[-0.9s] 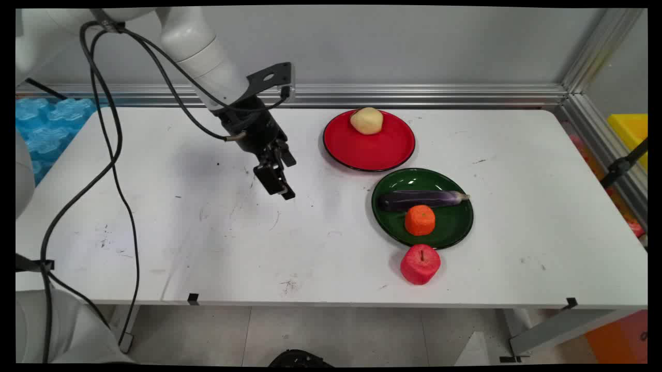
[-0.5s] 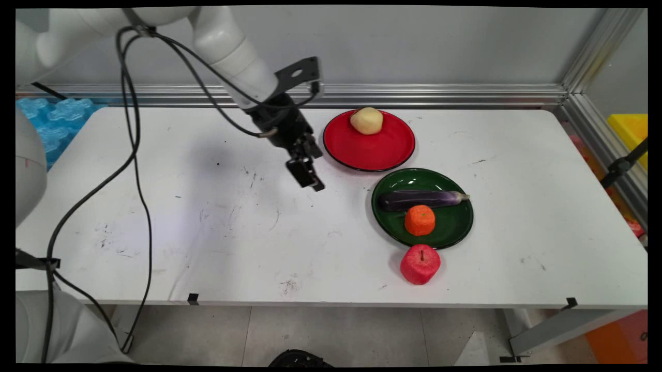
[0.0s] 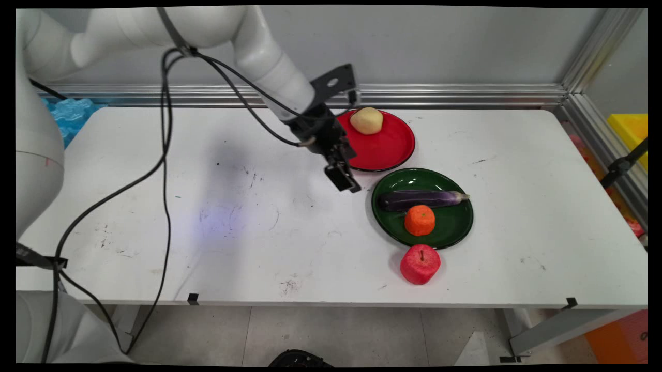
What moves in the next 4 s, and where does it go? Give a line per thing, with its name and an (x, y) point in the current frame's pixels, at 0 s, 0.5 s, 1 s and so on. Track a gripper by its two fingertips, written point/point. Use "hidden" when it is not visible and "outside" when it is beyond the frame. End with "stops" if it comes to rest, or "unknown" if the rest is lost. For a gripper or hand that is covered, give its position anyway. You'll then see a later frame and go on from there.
purple eggplant: (422, 199) (422, 199) (422, 200) (423, 200) (423, 198) (421, 177) (419, 156) (399, 148) (378, 140)
robot gripper: (357, 189)/(353, 155) (382, 201)/(380, 167) (387, 204)/(386, 176) (390, 206)/(390, 186) (393, 205)/(394, 192) (392, 185)/(393, 172) (391, 165)/(392, 152) (372, 155)/(373, 143) (352, 145)/(354, 134)

